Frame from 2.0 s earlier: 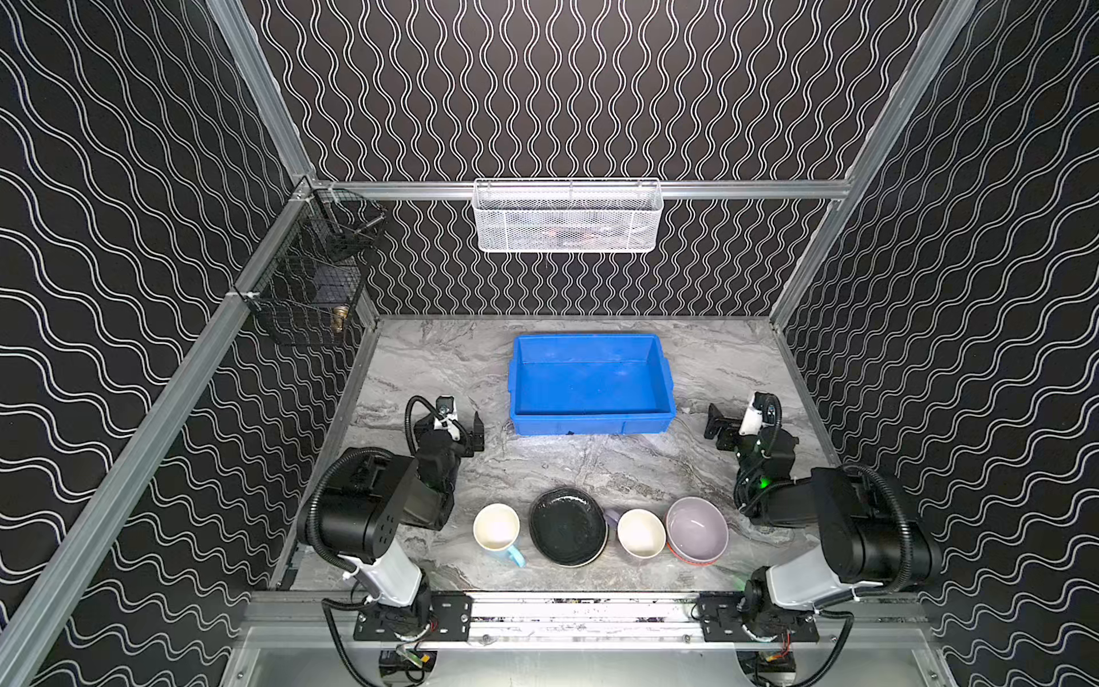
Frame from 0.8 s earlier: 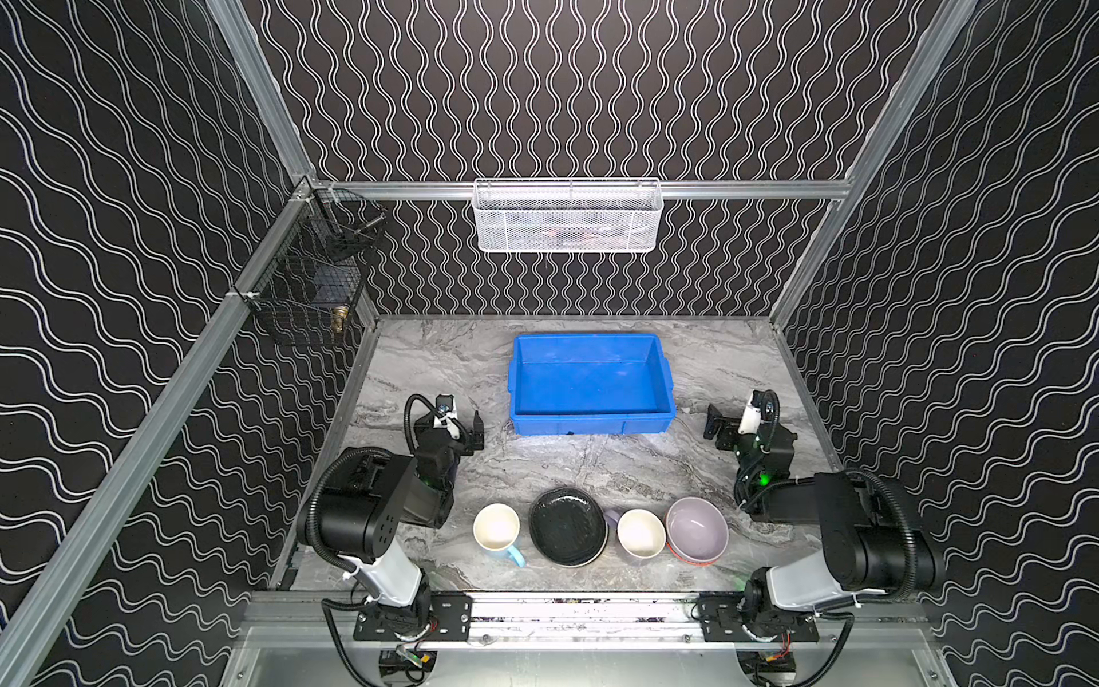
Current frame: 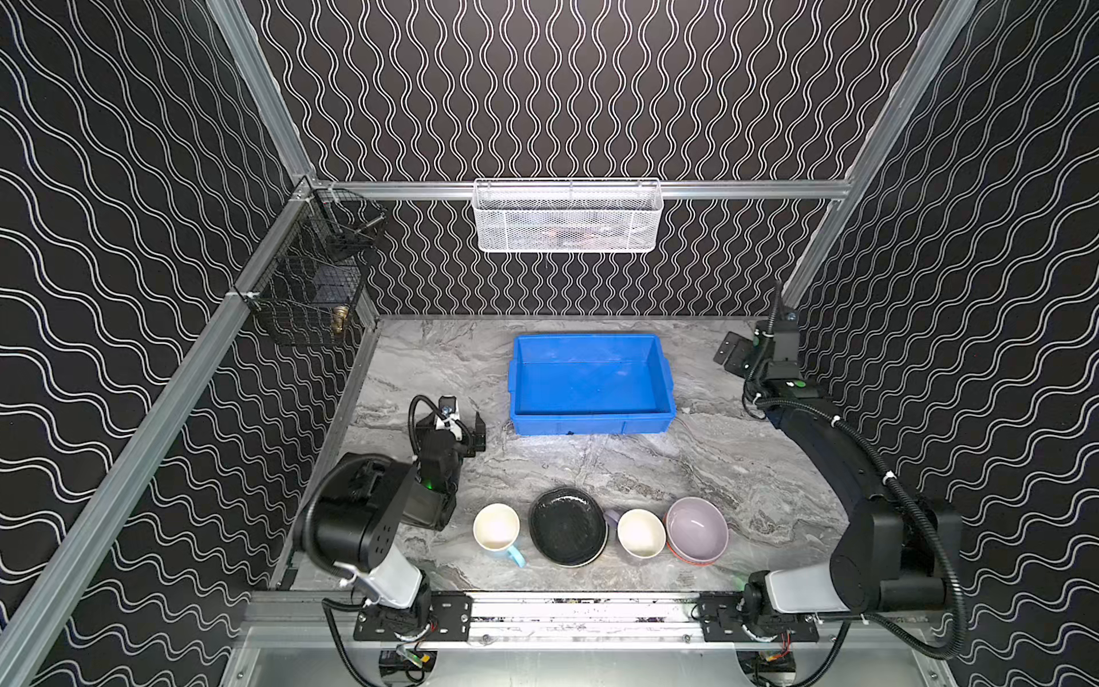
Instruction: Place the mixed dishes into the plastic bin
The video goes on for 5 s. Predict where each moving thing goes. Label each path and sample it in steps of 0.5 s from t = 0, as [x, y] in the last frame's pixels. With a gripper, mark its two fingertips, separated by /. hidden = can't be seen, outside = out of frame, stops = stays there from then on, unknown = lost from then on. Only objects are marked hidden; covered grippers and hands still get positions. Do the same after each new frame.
light blue mug: [498, 531] [498, 531] [498, 531] [498, 531] [498, 531] [498, 531] [498, 531] [500, 522] [517, 466] [540, 400] [552, 356]
robot's left gripper: [436, 412]/[477, 412] [438, 361]/[481, 363] [451, 430]/[479, 424] [458, 486]/[486, 478] [458, 525]/[486, 519] [464, 530]/[491, 526] [474, 524]/[493, 523] [483, 523]/[485, 523] [490, 463]/[493, 463] [533, 353]/[536, 353] [535, 355]/[538, 355]
robot's right gripper: [728, 342]/[771, 359] [687, 384]/[725, 394] [653, 395]/[692, 399] [637, 393]/[676, 394] [641, 404]/[680, 405] [647, 406]/[687, 408] [655, 411]/[697, 413] [658, 414]/[701, 416] [658, 406]/[701, 409] [664, 399]/[707, 403] [671, 397]/[714, 402]

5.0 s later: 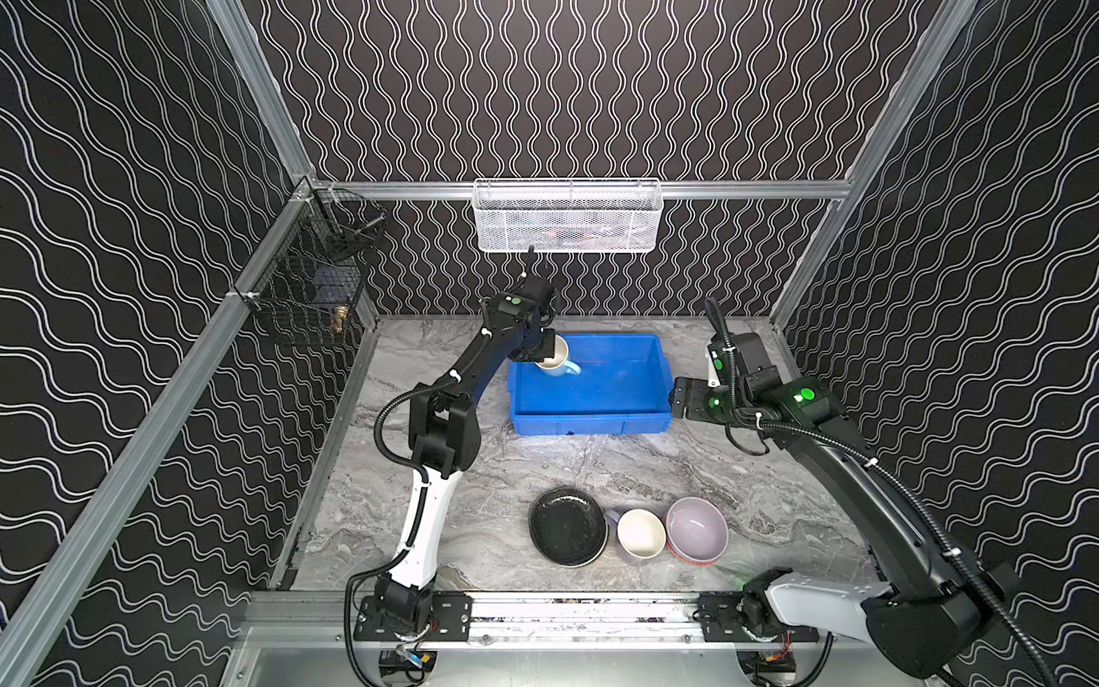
robot's left gripper: [536, 356]/[539, 355] [521, 360]/[523, 360] [519, 357]/[526, 357] [514, 354]/[532, 353] [509, 347]/[532, 344] [507, 384]/[537, 383] [584, 463]/[616, 484] [624, 501]/[652, 530] [621, 507]/[640, 529] [625, 509]/[633, 518] [616, 505]/[618, 507]
robot's right gripper: [671, 397]/[715, 402] [669, 387]/[711, 394] [671, 385]/[713, 391] [671, 383]/[713, 390] [671, 382]/[713, 389] [681, 391]/[728, 400] [686, 399]/[733, 409] [711, 425]/[761, 438] [720, 434]/[771, 448] [717, 432]/[768, 447] [710, 424]/[760, 438]

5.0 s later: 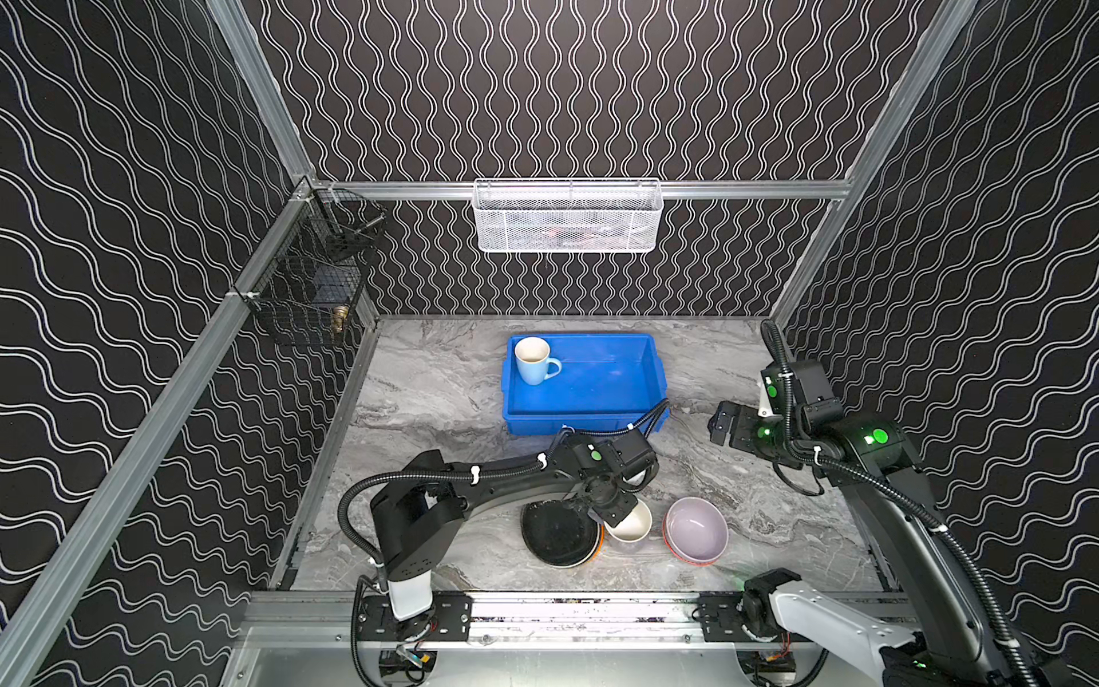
lavender mug with cream interior: [627, 520] [624, 470] [581, 407] [547, 388] [536, 394] stops
robot's left gripper: [617, 506]/[619, 508] [618, 470]/[620, 472] [560, 379]/[562, 381] [527, 373]/[529, 374] [522, 384]/[524, 385] [513, 390]/[516, 390] [504, 387]/[518, 389] [495, 371]/[519, 373] [507, 482]/[531, 484] [518, 518]/[536, 519] [533, 511]/[534, 512]
robot's right gripper: [711, 424]/[761, 439] [706, 415]/[755, 429] [702, 410]/[751, 424] [694, 402]/[742, 416] [686, 398]/[732, 411] [683, 396]/[730, 408] [684, 396]/[730, 408] [682, 396]/[729, 406] [661, 425]/[707, 429] [671, 439]/[718, 443] [683, 447]/[731, 452]

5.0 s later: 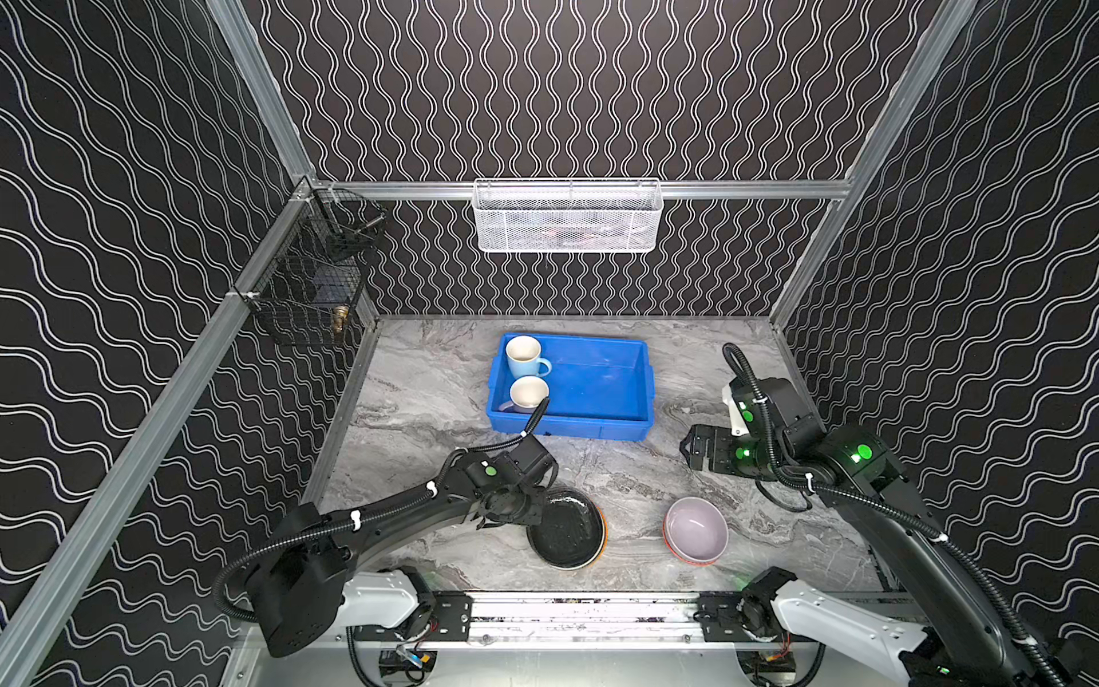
clear glass plate: [565, 524] [572, 501] [592, 439] [610, 393] stops
robot's left gripper: [533, 511]/[534, 511] [543, 495]/[544, 495] [555, 411]/[556, 411] [582, 377]/[583, 377] [574, 382]/[574, 382] [570, 384]/[582, 384] [572, 371]/[588, 371] [512, 476]/[532, 478] [529, 518]/[548, 520] [531, 519]/[541, 520] [542, 517]/[543, 517]
robot's right gripper: [682, 447]/[731, 452] [681, 439]/[729, 445] [689, 431]/[739, 440] [706, 441]/[758, 453] [706, 441]/[759, 454] [708, 438]/[761, 452] [704, 436]/[756, 448] [657, 424]/[704, 428] [664, 429]/[711, 432] [679, 443]/[727, 448] [678, 441]/[726, 446]

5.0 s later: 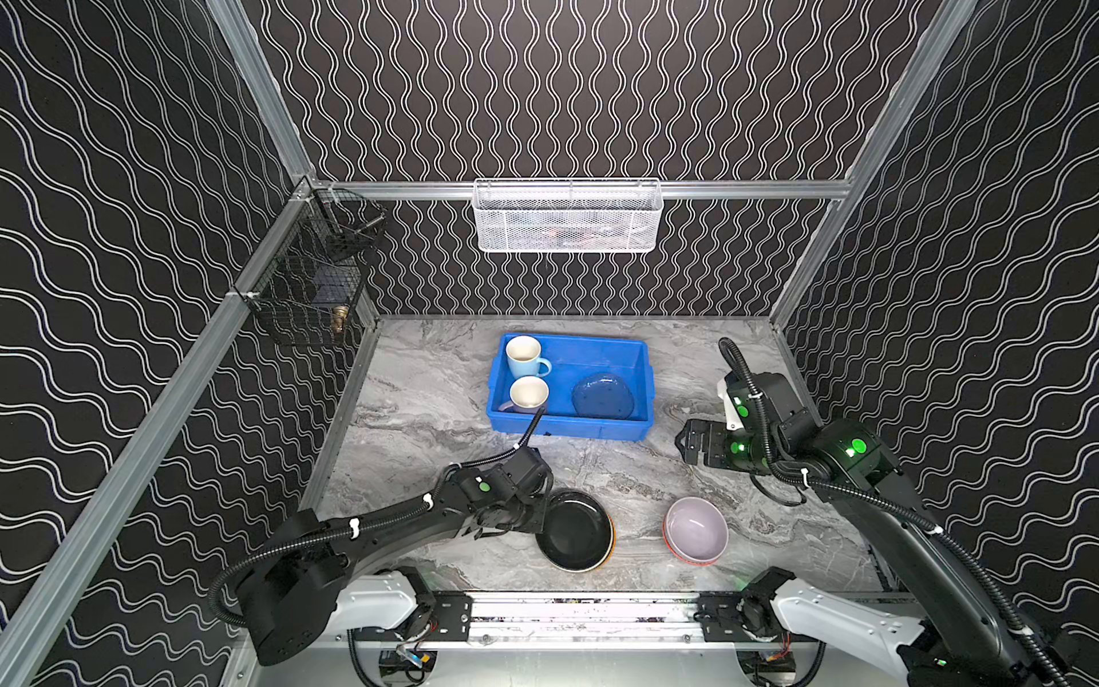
black plate: [574, 531] [570, 527] [565, 526] [572, 503] [589, 432] [605, 391] [606, 389] [603, 399] stops
robot's left gripper: [542, 517]/[543, 517] [541, 513]/[542, 513] [538, 510]/[539, 511] [543, 492]/[545, 492] [554, 420]/[555, 420] [577, 375]/[578, 375] [581, 378]/[582, 378] [574, 390]/[582, 389] [571, 390]/[585, 390] [574, 373]/[594, 373] [527, 449]/[549, 451]
robot's right gripper: [678, 441]/[726, 446] [674, 440]/[722, 445] [671, 443]/[719, 447] [655, 455]/[700, 456] [647, 444]/[690, 446] [646, 433]/[689, 435] [655, 421]/[699, 426] [655, 420]/[700, 425] [651, 416]/[696, 422] [649, 407]/[694, 412] [643, 420]/[687, 422]

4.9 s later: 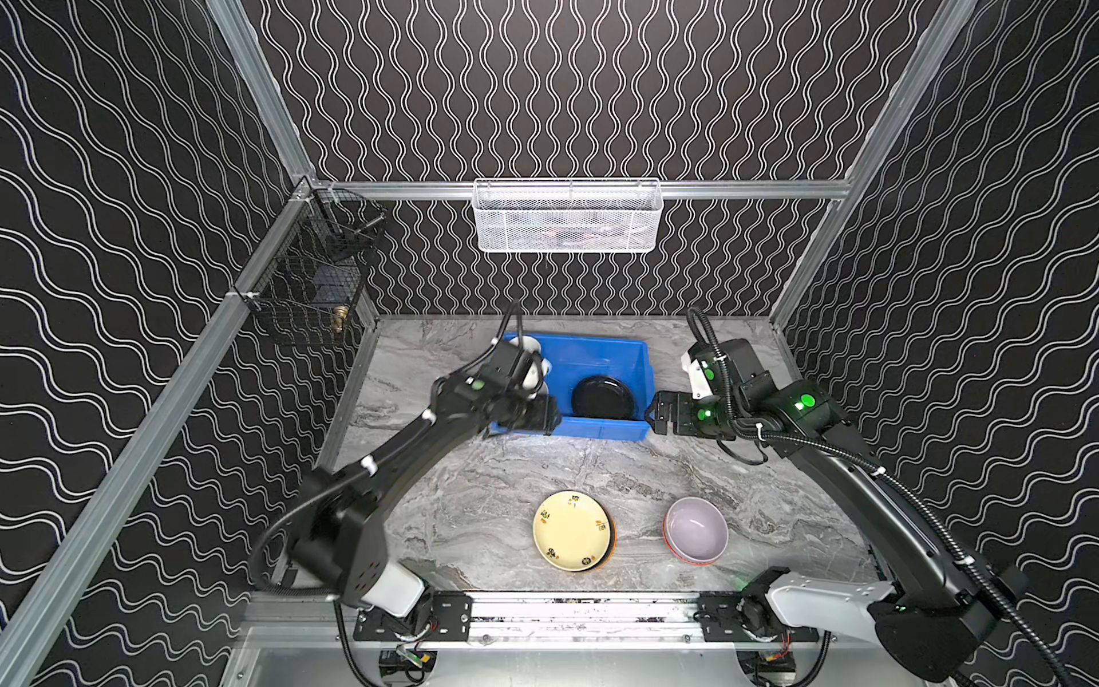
yellow patterned plate: [572, 531] [572, 531] [572, 531] [577, 531] [576, 520] [583, 463] [597, 390] [601, 389] [603, 393] stops
robot's left gripper: [541, 416]/[562, 417] [520, 514]/[542, 517] [531, 523]/[546, 525] [545, 520]/[546, 520] [547, 512]/[548, 513] [560, 472]/[561, 472] [568, 382]/[569, 381] [577, 378]/[578, 378] [577, 385]/[578, 384] [570, 388]/[586, 386] [574, 377]/[592, 375]
robot's right gripper: [646, 415]/[691, 418] [611, 451]/[652, 447] [616, 456]/[658, 453] [619, 456]/[661, 453] [618, 454]/[661, 450] [619, 440]/[663, 436] [644, 428]/[688, 428] [661, 416]/[707, 422] [659, 410]/[706, 416] stops

